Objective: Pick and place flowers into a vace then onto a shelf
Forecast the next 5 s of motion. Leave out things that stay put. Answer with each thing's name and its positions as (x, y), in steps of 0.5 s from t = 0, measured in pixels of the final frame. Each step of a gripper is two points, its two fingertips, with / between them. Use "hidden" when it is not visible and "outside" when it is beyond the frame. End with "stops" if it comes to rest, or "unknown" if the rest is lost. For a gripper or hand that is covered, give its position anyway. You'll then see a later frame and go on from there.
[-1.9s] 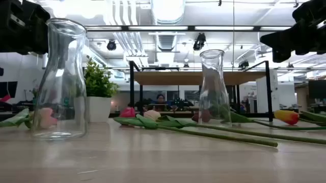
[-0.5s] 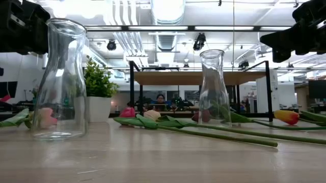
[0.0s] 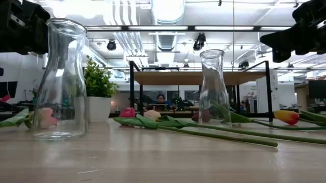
robot's left gripper: (77, 42)/(75, 40) (77, 42)/(75, 40) (77, 42)/(75, 40) (77, 42)/(75, 40) (77, 42)/(75, 40) (77, 42)/(74, 40) (77, 42)/(74, 40) (77, 41)/(75, 40) (77, 40)/(75, 39) (77, 38)/(75, 37) (77, 35)/(75, 34)
robot's right gripper: (261, 40)/(261, 40) (261, 40)/(261, 40) (261, 40)/(261, 40) (261, 40)/(261, 40) (261, 40)/(261, 40) (261, 40)/(261, 40) (260, 38)/(260, 38) (257, 28)/(255, 30) (256, 1)/(251, 13) (246, 16)/(246, 27) (248, 26)/(252, 35)

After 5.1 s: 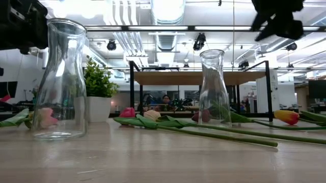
yellow-orange tulip: (307, 118) (307, 118) (307, 118) (307, 118) (307, 118) (305, 117) (298, 108) (269, 62) (232, 13) (214, 9) (200, 15)
robot's right gripper: (253, 35)/(258, 43) (291, 78)/(299, 82) (309, 102)/(319, 100) (313, 123)/(323, 120) (319, 129)/outside (319, 129)/(320, 128) (306, 118)/(306, 118) (248, 58)/(249, 58) outside outside outside

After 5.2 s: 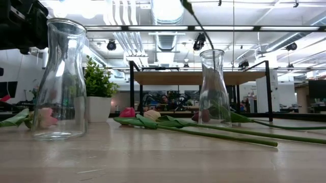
yellow-orange tulip: (194, 18) (192, 27) (196, 33) (193, 40) (192, 42) (192, 42) (192, 42) (192, 42) (190, 41) stops
dark red tulip: (244, 119) (244, 119) (244, 119) (244, 119) (244, 119) (244, 119) (244, 119) (244, 119) (244, 119) (248, 117) (252, 91)
robot's right gripper: outside outside (181, 6)/(181, 7) (182, 5)/(188, 10) outside/(216, 9) (242, 36)/(246, 42) (247, 80)/(253, 81) (236, 102)/(243, 101) (230, 118)/(237, 116) (237, 123)/(240, 122) (240, 94)/(240, 94)

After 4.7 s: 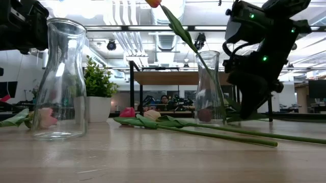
dark red tulip: (250, 115) (254, 75) (257, 31) (256, 10) (257, 12) (235, 9) (205, 14) (200, 20) (205, 24) (207, 29) (206, 33)
robot's right gripper: (242, 117)/(242, 117) (246, 74)/(246, 74) (246, 27)/(246, 27) outside outside outside outside outside outside (196, 15)/(196, 15) (197, 17)/(197, 19)

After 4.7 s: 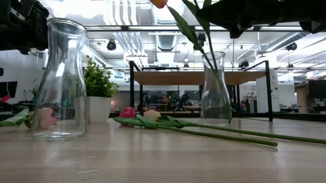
dark red tulip: (208, 32) (205, 34) (202, 36) (199, 38) stops
robot's right gripper: (196, 15)/(196, 15) (198, 12)/(199, 19) outside/(219, 0) outside outside (215, 30)/(221, 42) (191, 76)/(202, 79) (184, 108)/(197, 106) (185, 123)/(198, 118) (191, 129)/(202, 124) (199, 132)/(200, 132)

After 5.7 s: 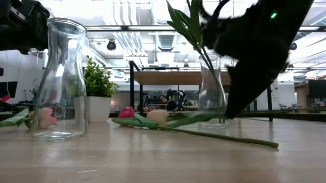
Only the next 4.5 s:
pale peach tulip: (214, 116) (233, 59) (242, 24) hidden (277, 9) (259, 10) (242, 11) (223, 14) (222, 14) (205, 27)
robot's right gripper: (231, 115)/(231, 115) (278, 58)/(278, 58) outside outside outside outside (217, 3)/(217, 3) outside outside outside

